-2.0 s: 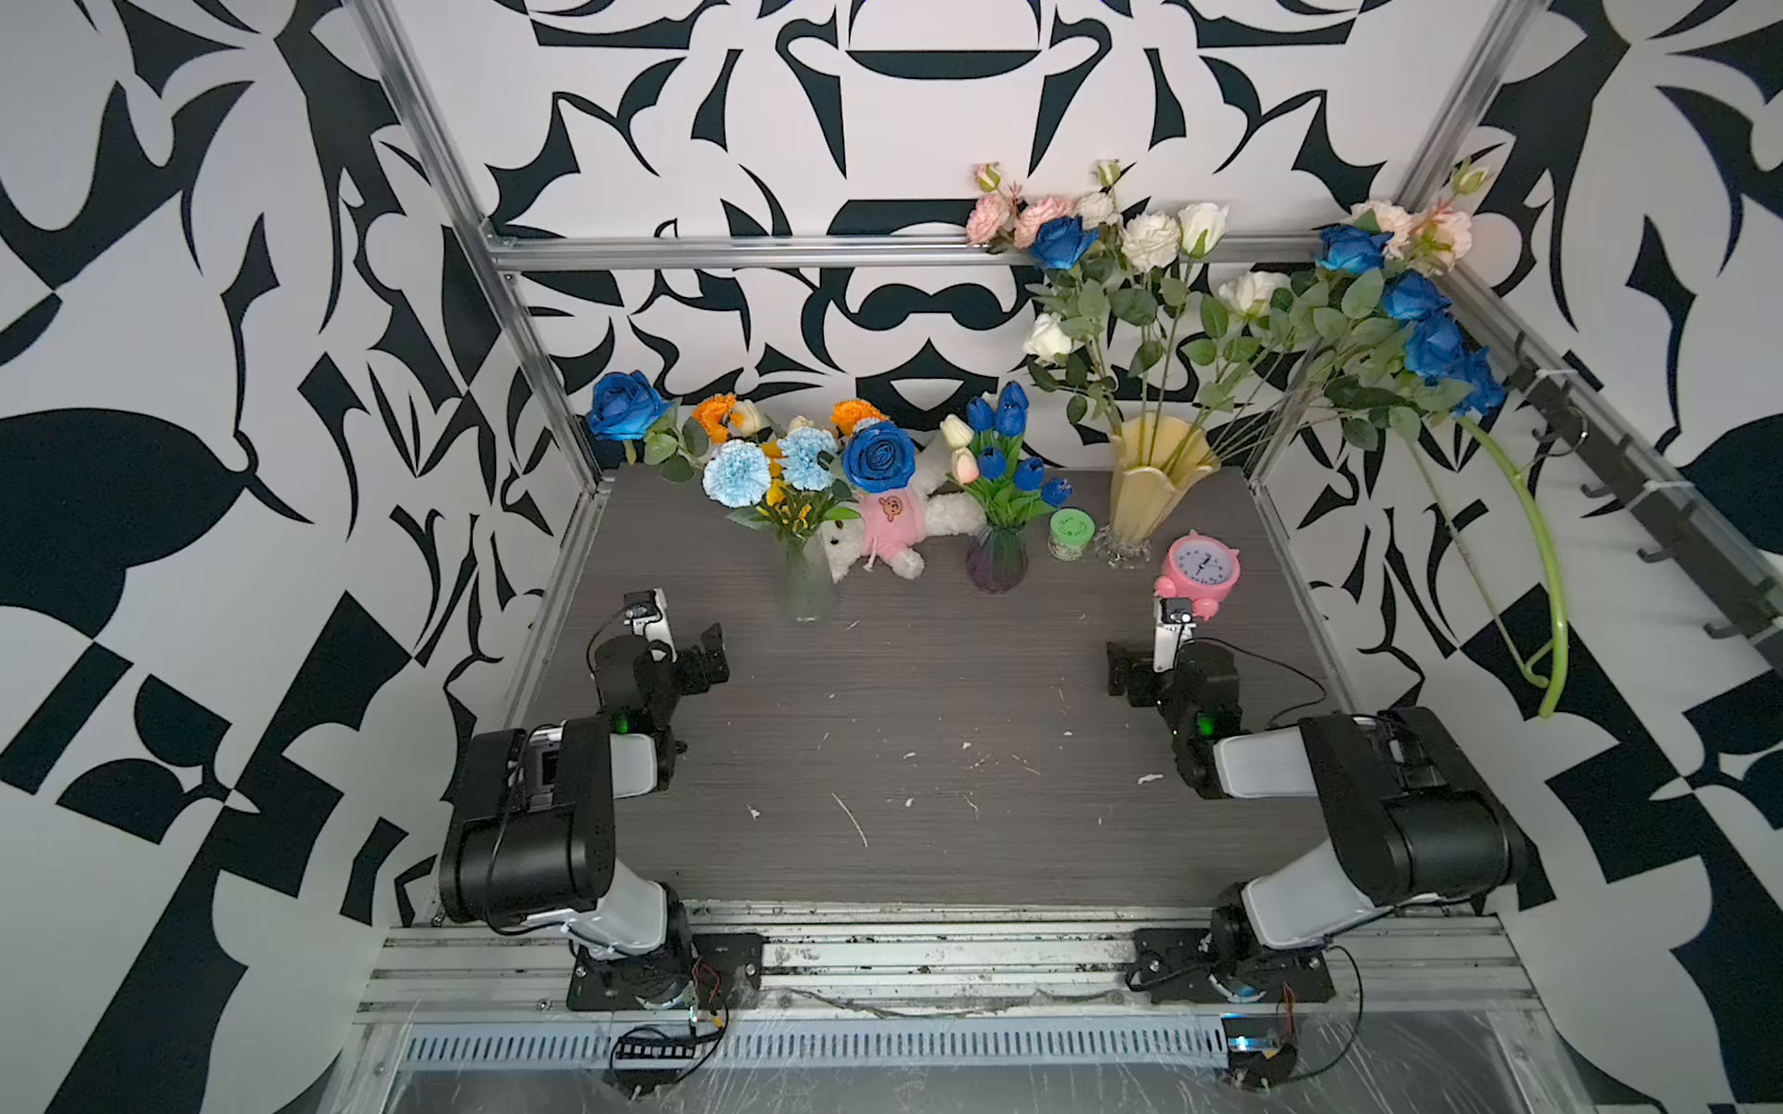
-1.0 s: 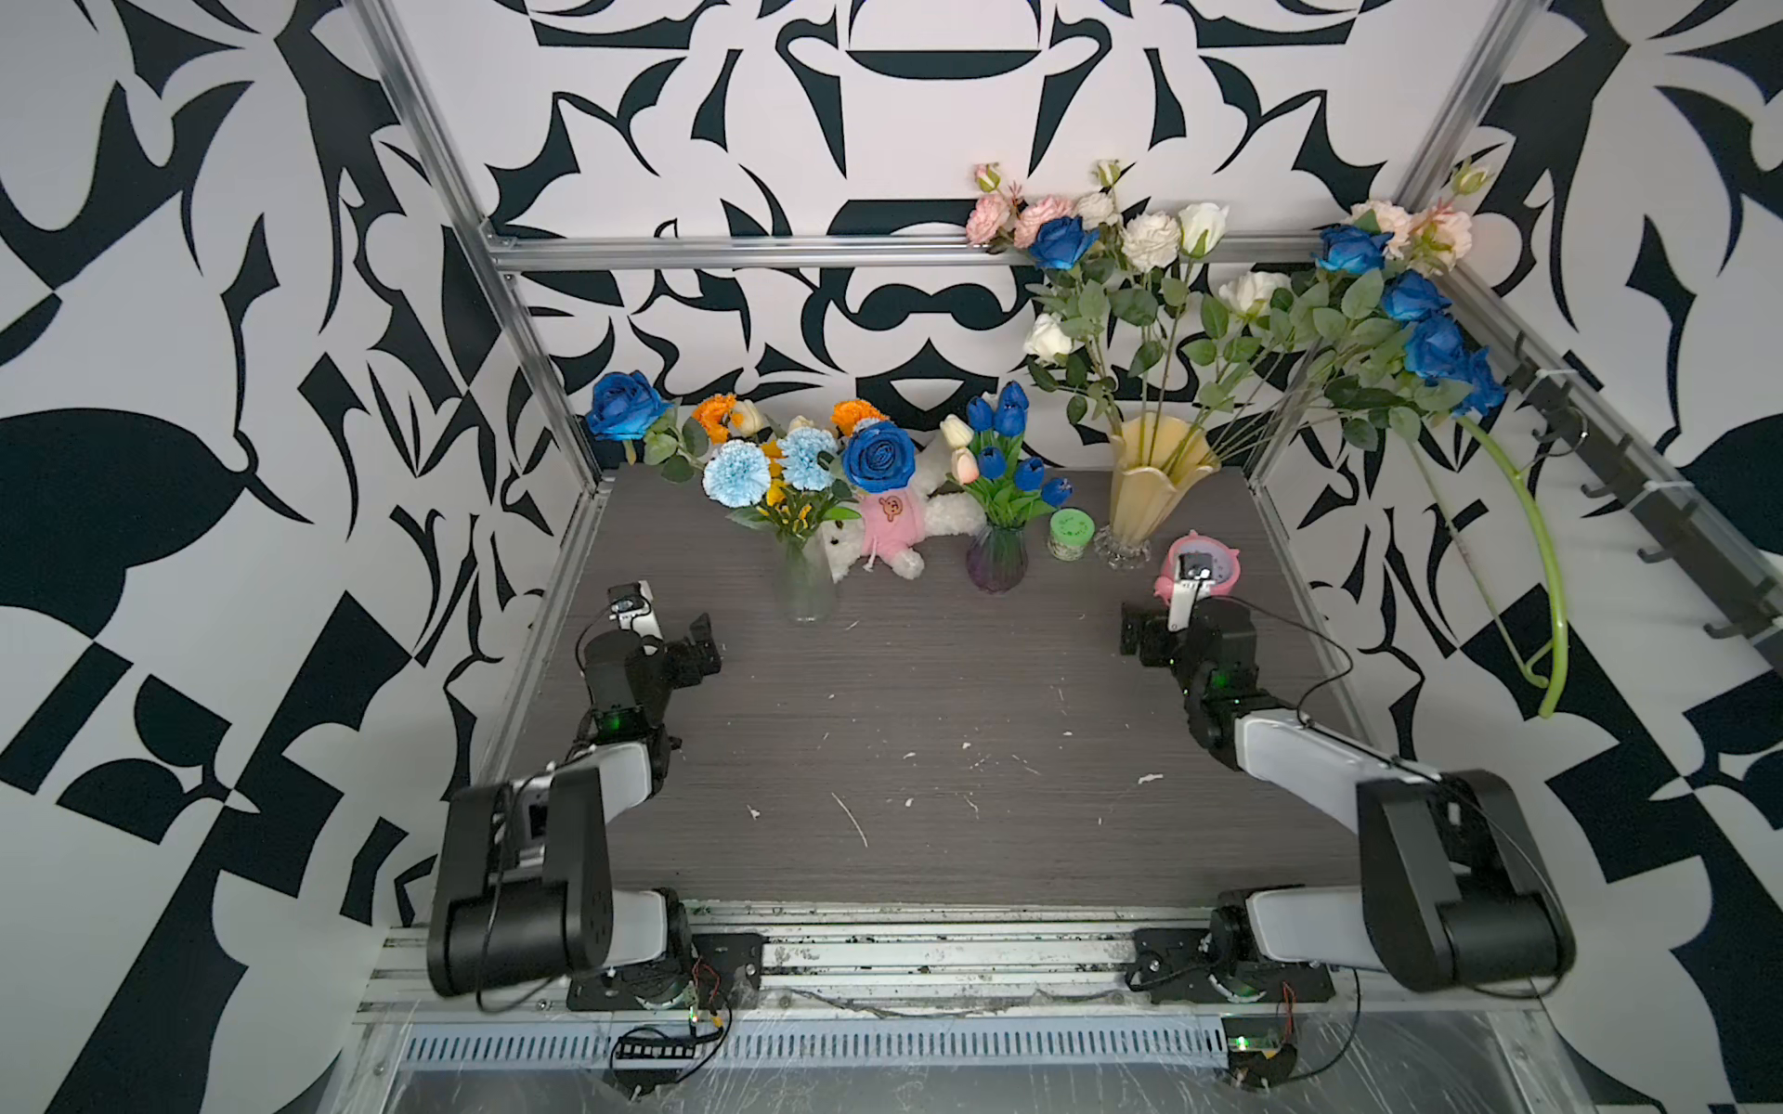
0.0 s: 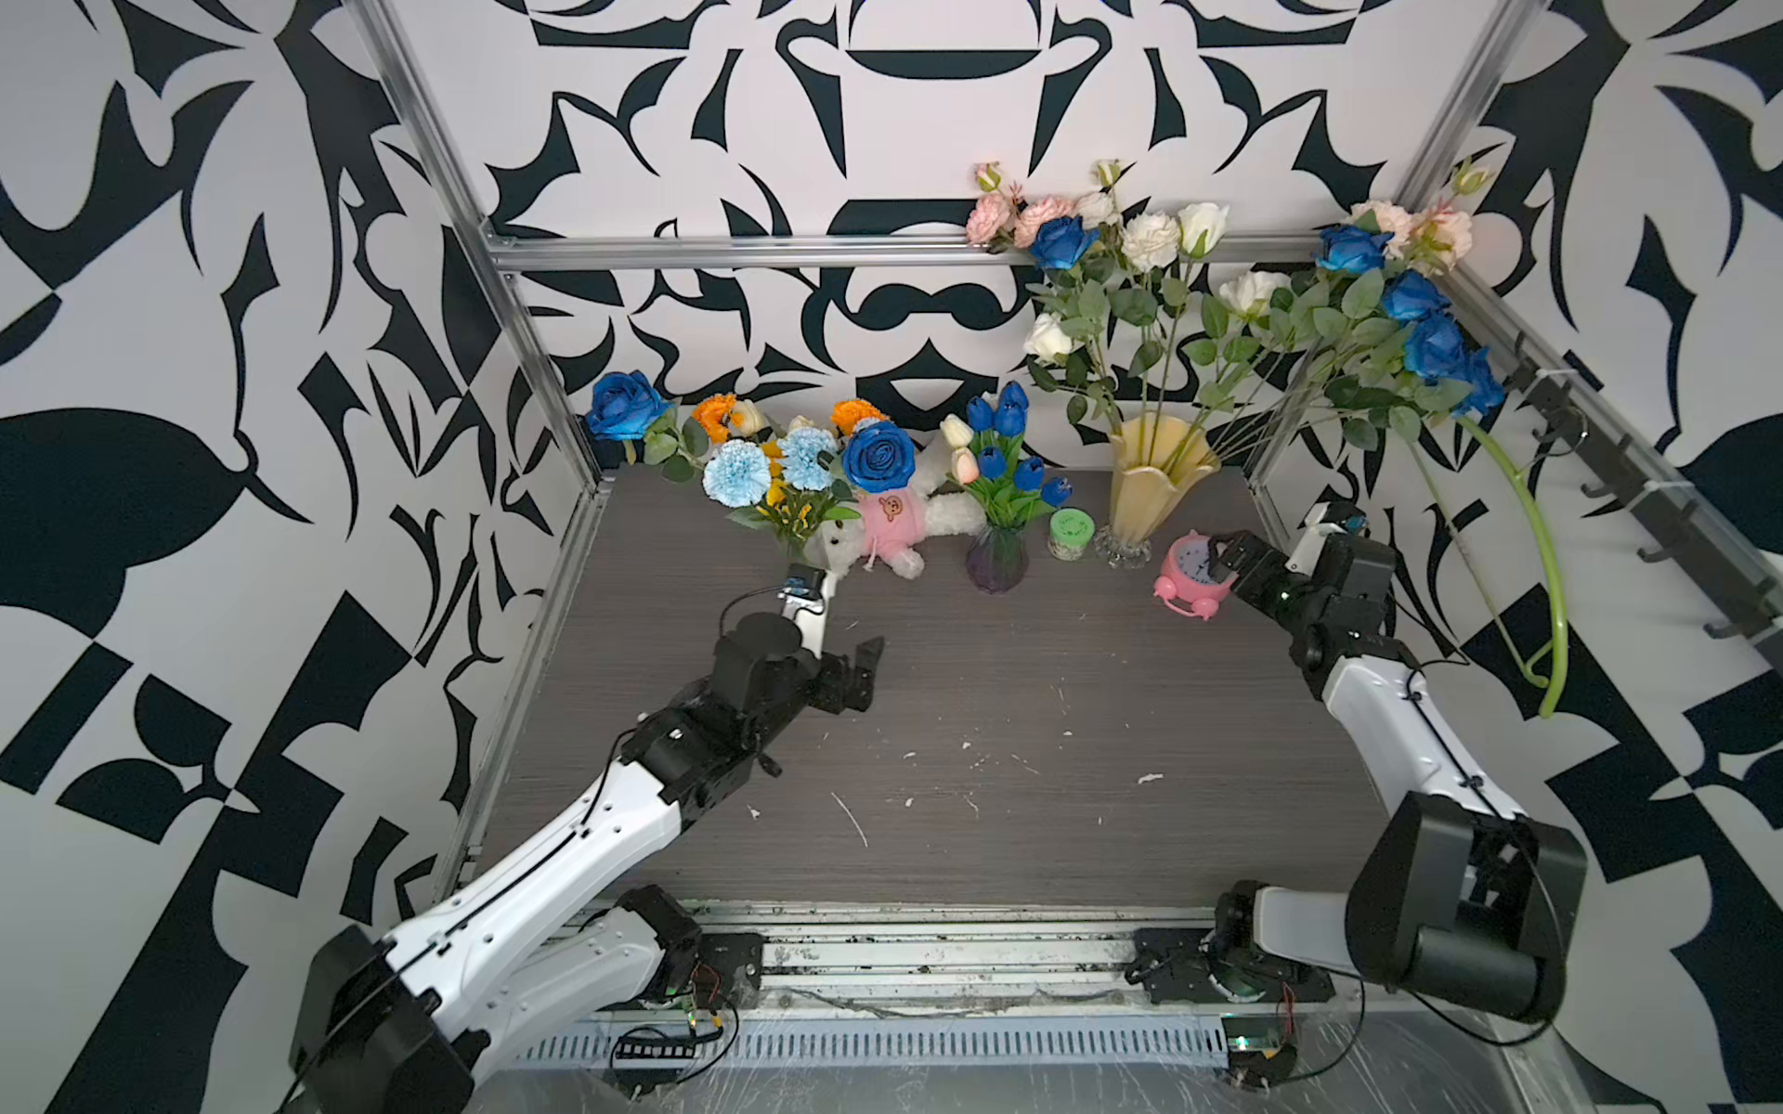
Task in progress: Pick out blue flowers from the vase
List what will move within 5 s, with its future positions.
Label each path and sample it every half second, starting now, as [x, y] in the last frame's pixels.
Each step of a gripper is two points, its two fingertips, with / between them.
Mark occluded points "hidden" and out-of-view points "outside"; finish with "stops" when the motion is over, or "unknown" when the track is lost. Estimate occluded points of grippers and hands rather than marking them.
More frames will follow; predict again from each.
blue rose: [1084, 306] [1084, 306] [1084, 306] [1084, 306] [1084, 306] [1084, 306] [1083, 308] [1079, 317] [1073, 337] [1081, 341] [1083, 360]
blue rose: [1371, 379] [1371, 379] [1371, 379] [1371, 379] [1370, 378] [1356, 369] [1307, 344] [1318, 344] [1319, 330] [1332, 344] [1335, 365]
blue rose: [1360, 345] [1360, 345] [1360, 345] [1360, 345] [1358, 345] [1342, 335] [1319, 325] [1319, 326] [1316, 316] [1330, 330] [1340, 351]
blue rose: [1410, 401] [1410, 401] [1410, 401] [1410, 401] [1409, 400] [1397, 389] [1351, 372] [1364, 372] [1363, 358] [1376, 377] [1374, 399]
robot's left gripper: [812, 620]/[883, 642] [993, 534]/[1056, 574] [1106, 462]/[1163, 510] [1104, 439]/[1159, 483] [1112, 434]/[1168, 485] [1112, 420]/[1169, 474] [1096, 424]/[1153, 479] [1085, 422]/[1143, 479] [1075, 426]/[1133, 481] stops
robot's right gripper: [1217, 551]/[1268, 586] [1234, 530]/[1265, 569] [1263, 501]/[1290, 542] [1256, 485]/[1280, 519] [1191, 492]/[1218, 519] [1177, 469]/[1203, 497] [1167, 475]/[1187, 490] [1179, 477]/[1189, 485] [1182, 477]/[1185, 479] [1186, 489]/[1188, 491] [1183, 505]/[1185, 507]

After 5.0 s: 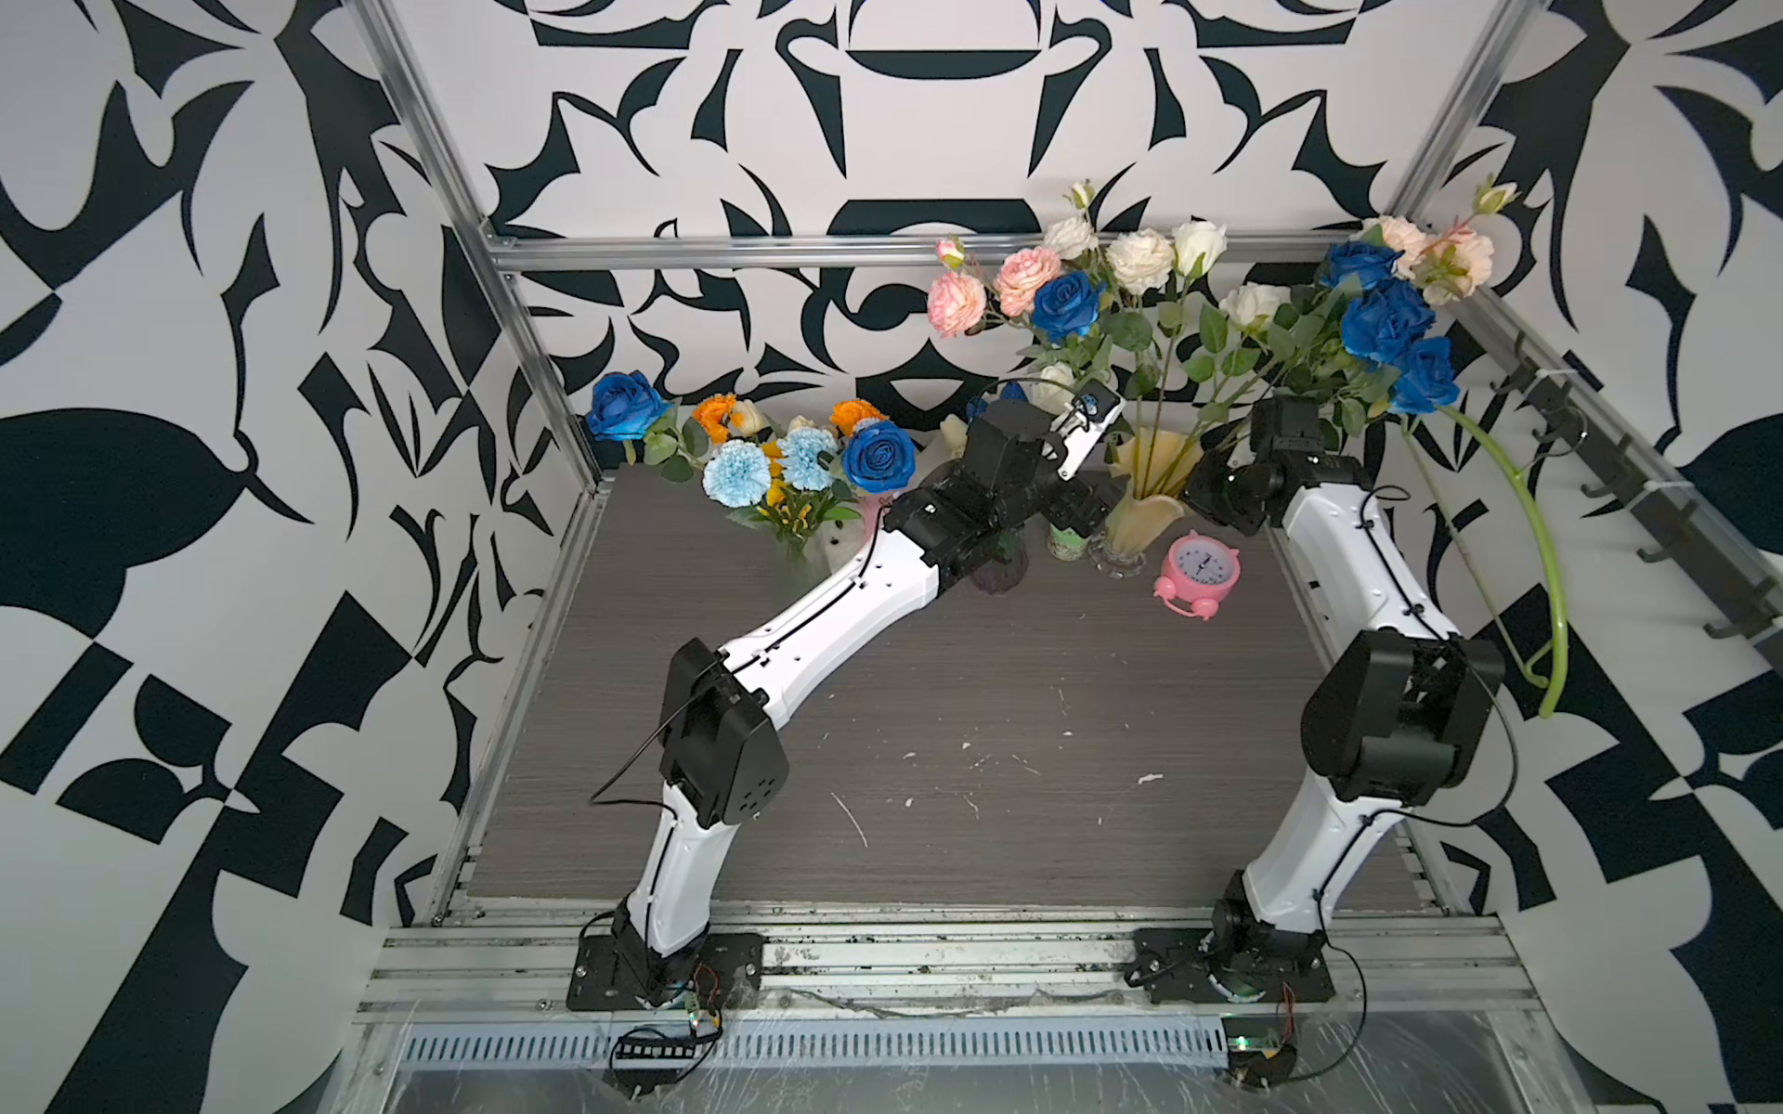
yellow fluted vase: [1142, 501] [1146, 521] [1154, 544] stops
blue rose: [1084, 359] [1078, 368] [1080, 379] [1085, 377] [1089, 373] [1100, 370] [1103, 378] [1130, 379] [1137, 346] [1147, 331] [1161, 441]
blue rose: [1334, 365] [1341, 377] [1350, 392] [1355, 395] [1358, 397] stops
blue rose: [1315, 326] [1321, 335] [1328, 350] [1335, 355] [1353, 364] [1390, 393] stops
blue rose: [1340, 351] [1346, 363] [1353, 378] [1360, 384] [1379, 392] [1421, 401] stops
blue rose: [1373, 398] [1385, 410] [1398, 426] [1403, 433] stops
robot's left gripper: [1063, 423]/[1123, 476] [1057, 425]/[1117, 477] [1069, 412]/[1131, 464] [1084, 408]/[1149, 452] [1083, 400]/[1149, 437] [1095, 385]/[1147, 413] [1122, 404]/[1143, 417] [1140, 407]/[1141, 408] [1153, 368]/[1154, 369] [1177, 352]/[1178, 353] [1151, 492]/[1152, 494]
robot's right gripper: [1183, 505]/[1185, 506] [1190, 528]/[1192, 530] [1197, 549]/[1199, 550] stops

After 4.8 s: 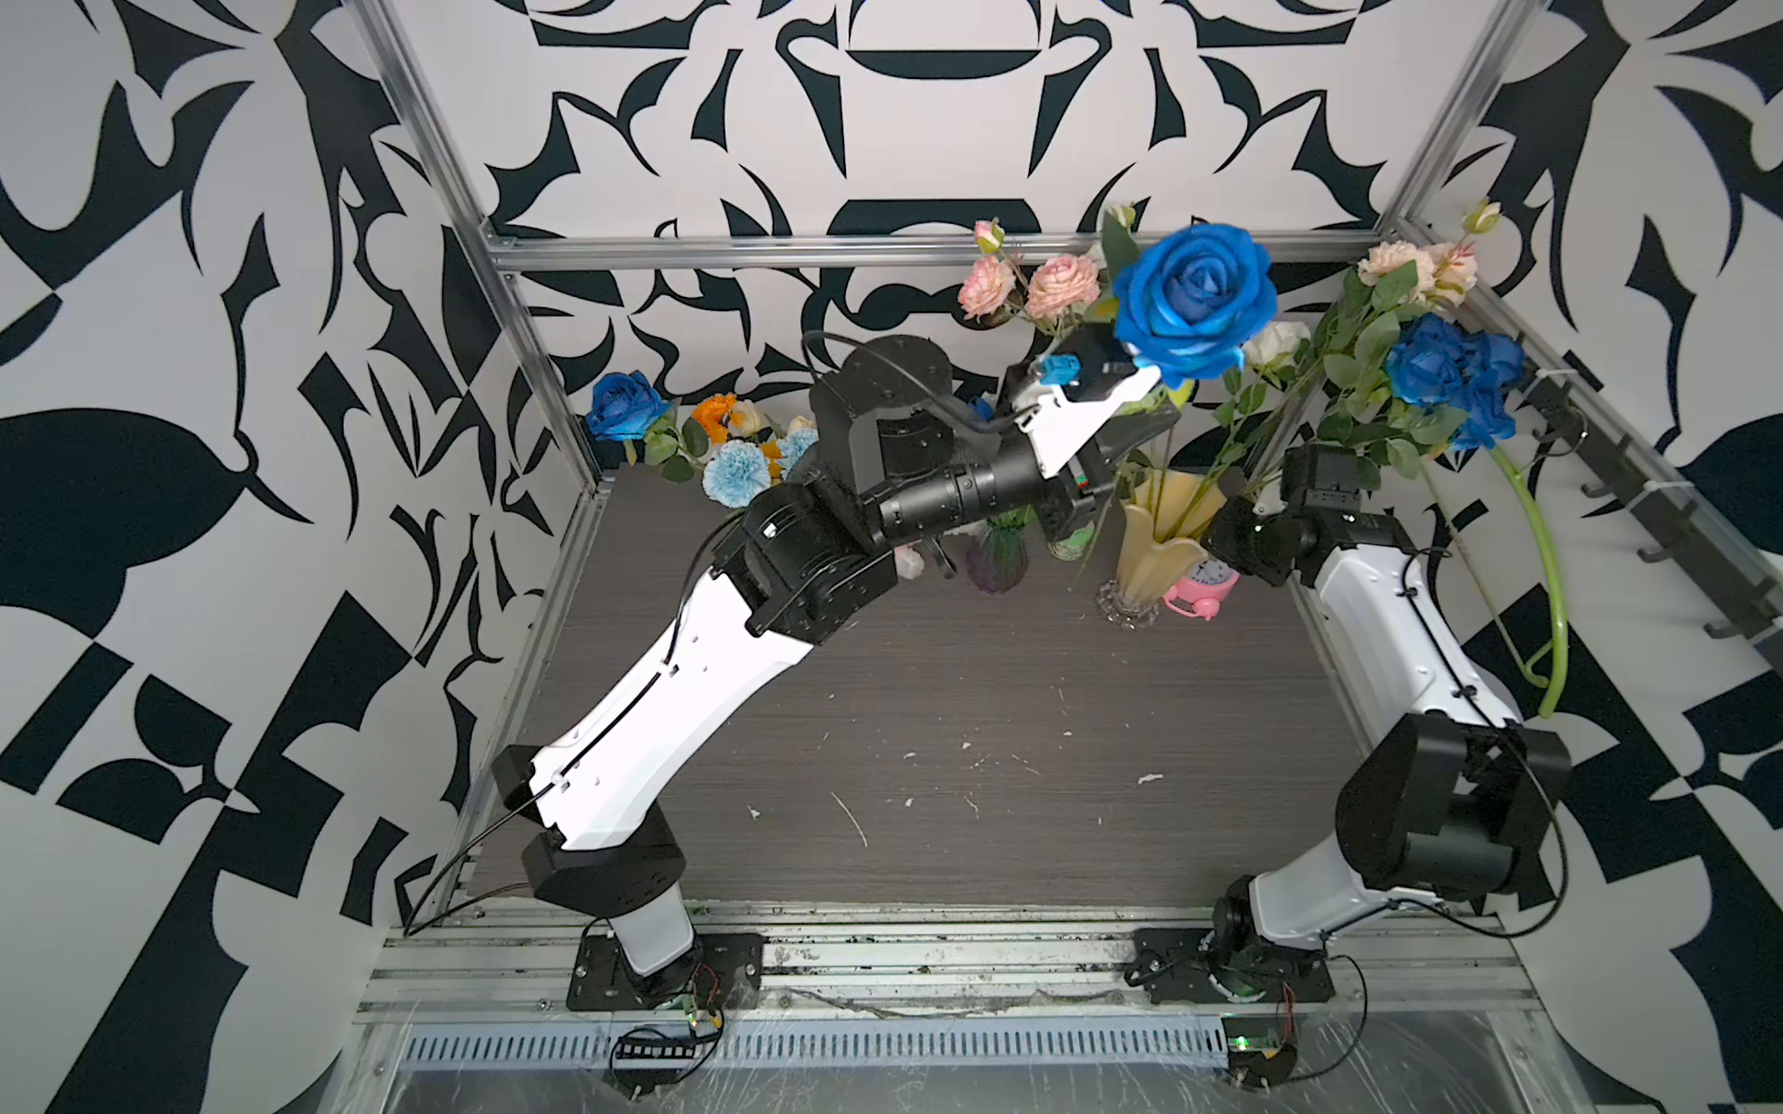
blue rose: [1159, 356] [1164, 568] [1102, 596] [1039, 624] [1010, 629] [1003, 618] hidden [1003, 618] stops
blue rose: [1368, 404] [1365, 404] [1363, 403] [1360, 402] [1355, 390] [1348, 370] [1340, 376] [1357, 386] [1355, 388] [1341, 407] [1326, 432]
blue rose: [1390, 393] [1390, 393] [1388, 392] [1386, 390] [1377, 385] [1365, 376] [1327, 353] [1361, 375] [1368, 382] [1375, 382] [1385, 383]
blue rose: [1424, 404] [1424, 404] [1421, 402] [1419, 399] [1410, 396] [1396, 393] [1378, 380] [1400, 393] [1400, 389] [1403, 395] [1409, 404]
blue rose: [1415, 440] [1415, 440] [1415, 438] [1415, 435] [1416, 419] [1418, 393] [1401, 375] [1415, 389] [1416, 395] [1420, 402] [1425, 411]
pink and white rose bunch: [1170, 334] [1164, 337] [1161, 337] [1157, 337] [1148, 338] stops
robot's left gripper: [1172, 410]/[1174, 412] [1086, 573]/[1087, 574] [959, 632]/[959, 633] [964, 650]/[964, 651] [973, 641]/[974, 645] [973, 626]/[979, 647] [990, 598]/[1000, 632] [1047, 567]/[1059, 608] [1140, 431]/[1169, 490] [1183, 439]/[1219, 513] [1207, 445]/[1239, 512]
robot's right gripper: [1208, 547]/[1210, 549] [1207, 547]/[1209, 549] [1206, 547]/[1208, 549] [1206, 548]/[1208, 549] [1203, 536]/[1209, 540] [1197, 528]/[1220, 541] [1206, 507]/[1251, 530] [1213, 522]/[1257, 547] [1205, 529]/[1251, 550] stops

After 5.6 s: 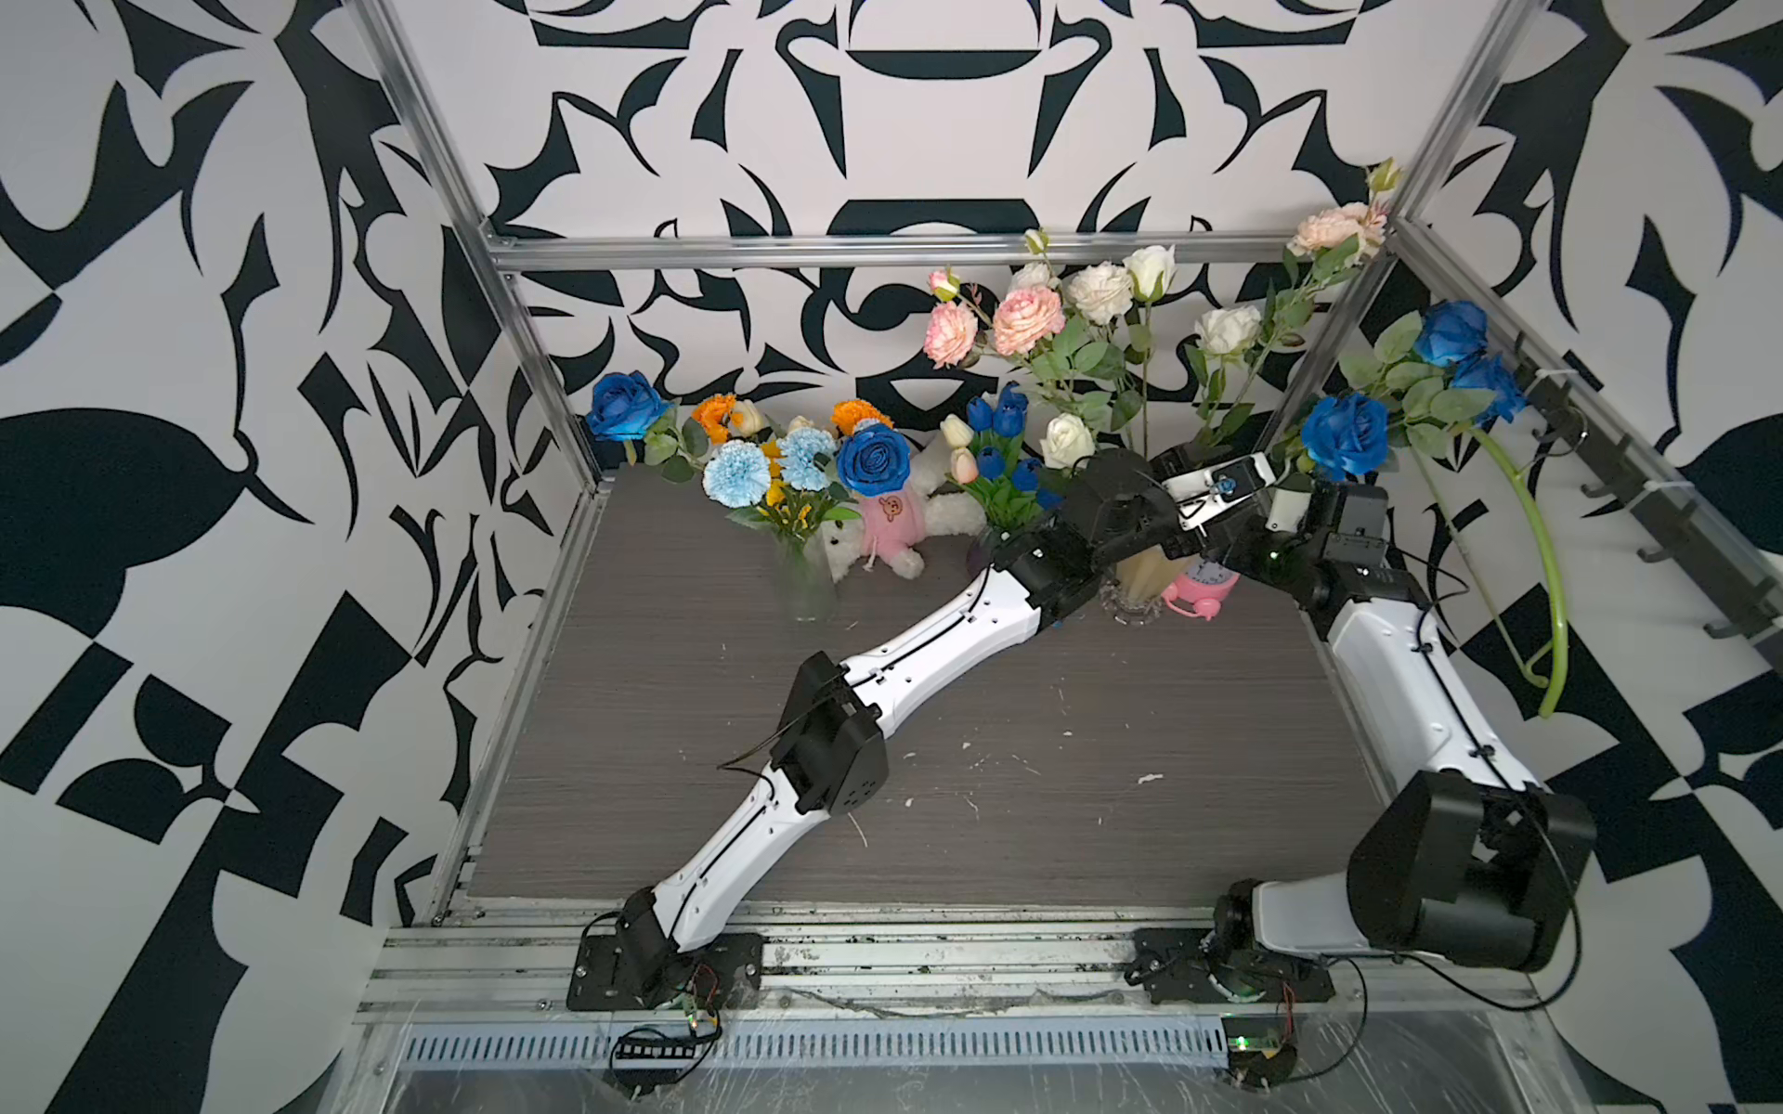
blue rose: [1307, 462] [1270, 460] [1270, 448] [1241, 421] [1176, 455] [1089, 573] [1038, 637] [1025, 643] stops
blue rose: [1396, 384] [1396, 384] [1396, 384] [1396, 384] [1396, 384] [1396, 384] [1396, 384] [1389, 379] [1378, 370] [1364, 373] [1315, 384]
blue rose: [1415, 415] [1415, 415] [1415, 415] [1415, 415] [1415, 415] [1415, 415] [1415, 415] [1410, 408] [1400, 394] [1382, 399] [1312, 443]
blue rose: [1432, 421] [1432, 421] [1432, 421] [1432, 421] [1432, 421] [1432, 421] [1432, 421] [1430, 414] [1422, 399] [1415, 387] [1401, 373]
robot's left gripper: [1226, 449]/[1251, 500] [1244, 462]/[1248, 469] [1256, 438]/[1256, 439] [1239, 404]/[1240, 406] [1123, 468]/[1124, 470] [1034, 615]/[1035, 616] [989, 663]/[990, 664] [989, 652]/[991, 658] [988, 634]/[997, 661] [1089, 519]/[1108, 564] [1132, 469]/[1159, 532]
robot's right gripper: [1195, 534]/[1240, 552] [1187, 534]/[1232, 551] [1189, 532]/[1237, 553] [1217, 521]/[1268, 550] [1250, 514]/[1300, 547] [1259, 508]/[1306, 534] [1266, 494]/[1311, 511] [1265, 480]/[1310, 491] [1256, 470]/[1295, 475] [1244, 467]/[1273, 469] [1203, 473]/[1232, 470]

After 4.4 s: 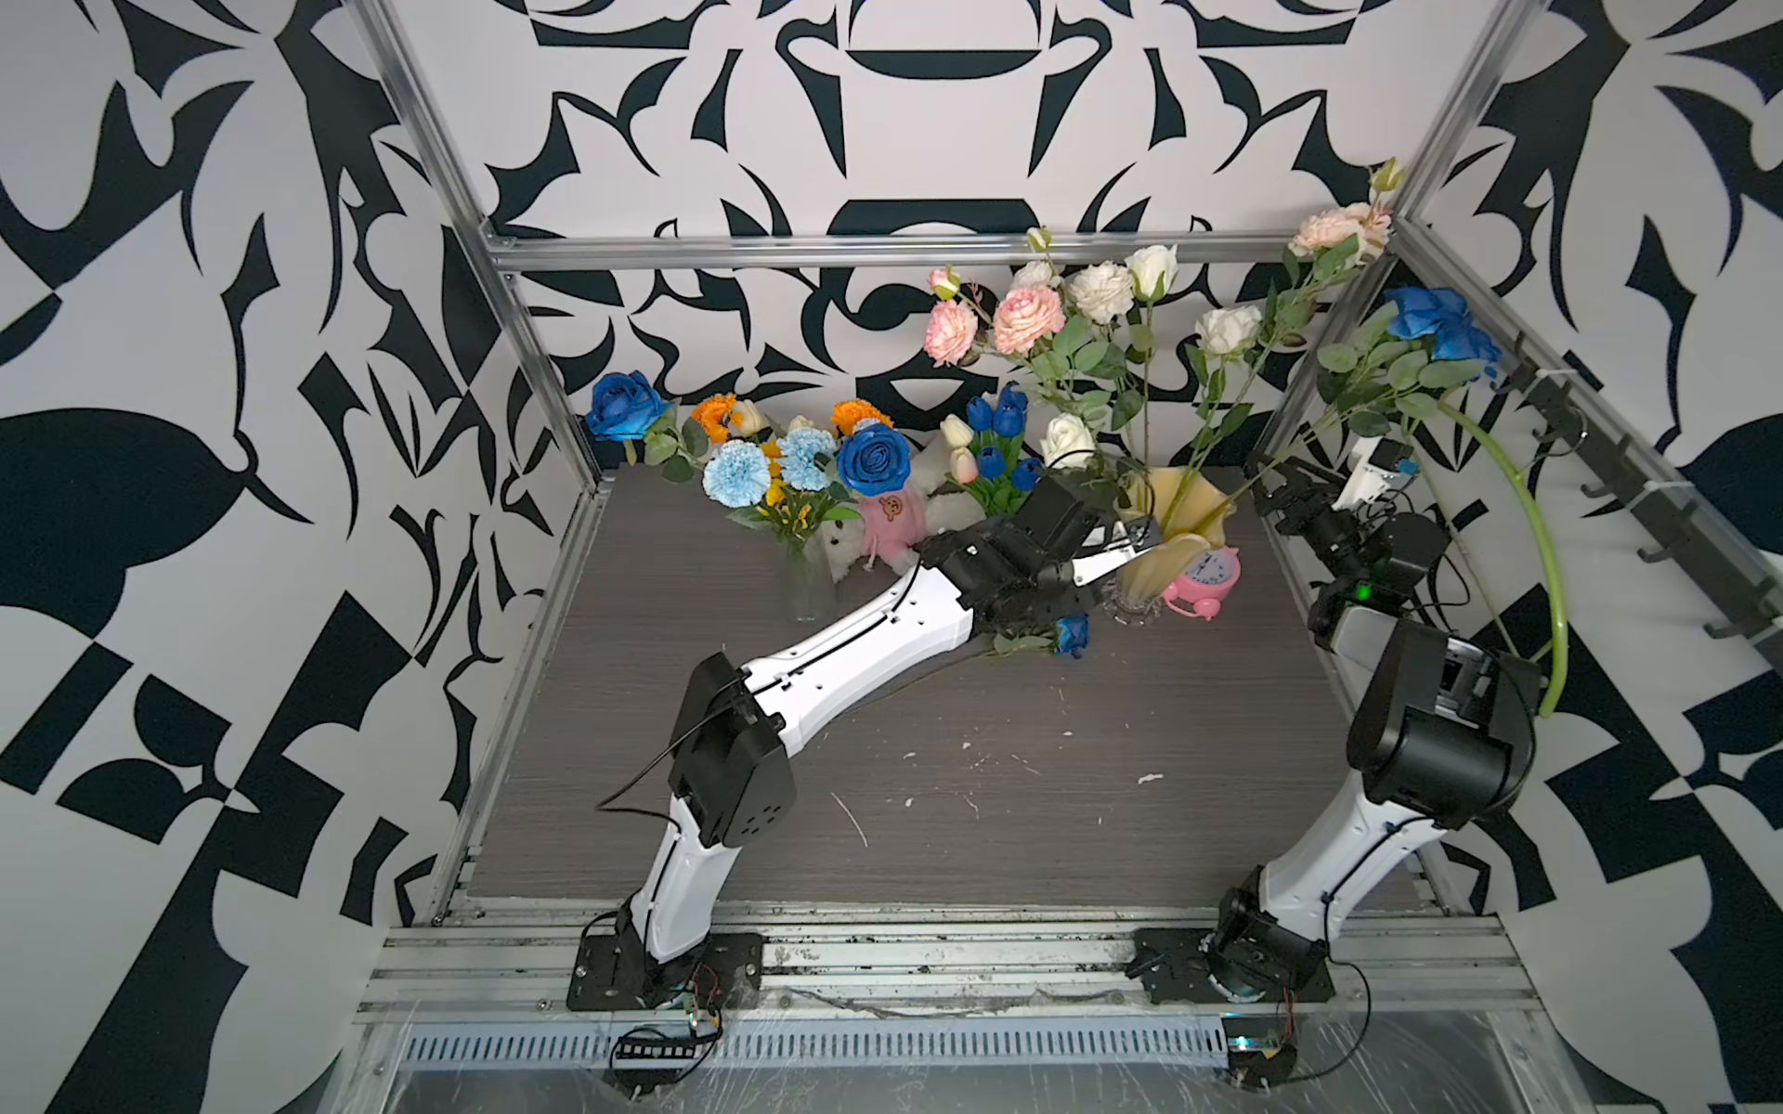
blue rose: [1373, 370] [1325, 382] [1268, 444] [1265, 482] [1263, 486] [1258, 485] [1255, 486] [1254, 486] [1254, 485] [1251, 448] [1244, 416]
blue rose: [1396, 390] [1326, 434] [1241, 503] [1216, 534] [1219, 542] [1225, 548] [1224, 549] [1234, 570] [1245, 593] [1223, 551] [1211, 549]
blue rose: [1418, 390] [1404, 376] [1381, 369] [1399, 392] stops
robot's left gripper: [1070, 543]/[1085, 583] [1128, 467]/[1155, 531] [1159, 448]/[1189, 510] [1160, 496]/[1180, 542] [1185, 497]/[1196, 521] [1210, 493]/[1210, 493] [1202, 475]/[1216, 498] [1207, 457]/[1235, 503] [1192, 489]/[1220, 540] [1200, 464]/[1217, 489] [1209, 445]/[1209, 446]
robot's right gripper: [1249, 467]/[1279, 470] [1209, 472]/[1237, 470] [1184, 472]/[1215, 465] stops

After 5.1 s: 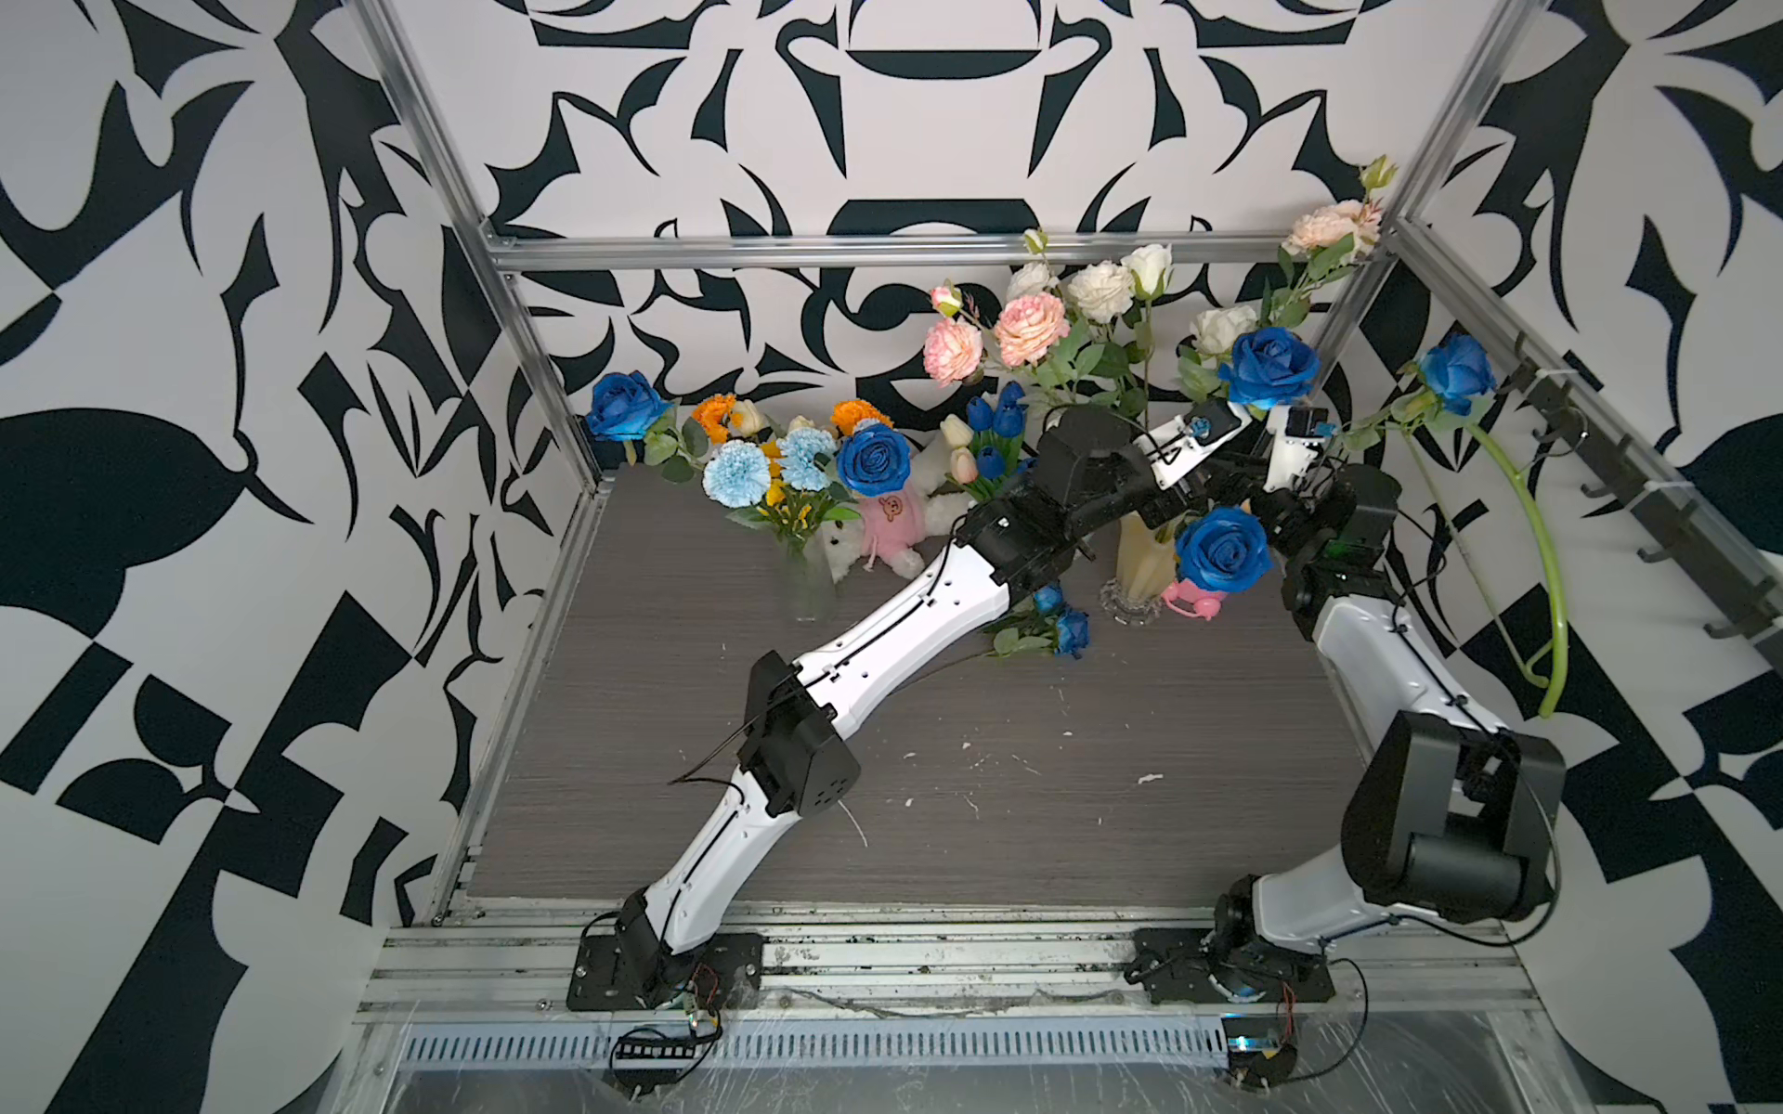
blue rose: [1243, 409] [1209, 345] [1125, 380] [1062, 452] [1041, 575] [1028, 615] stops
blue rose: [1209, 549] [1198, 549] [1195, 549] [1195, 549] [1195, 549] [1195, 549] [1195, 549] [1195, 549] [1195, 549] [1213, 551] [1233, 507]
robot's left gripper: [1211, 434]/[1212, 435] [1194, 369]/[1195, 370] [1168, 409]/[1169, 410] [1030, 484]/[1031, 485] [988, 600]/[989, 601] [969, 636]/[969, 637] [985, 610]/[995, 634] [1034, 567]/[1057, 609] [1096, 515]/[1134, 564] [1157, 500]/[1193, 549] [1202, 494]/[1218, 518]

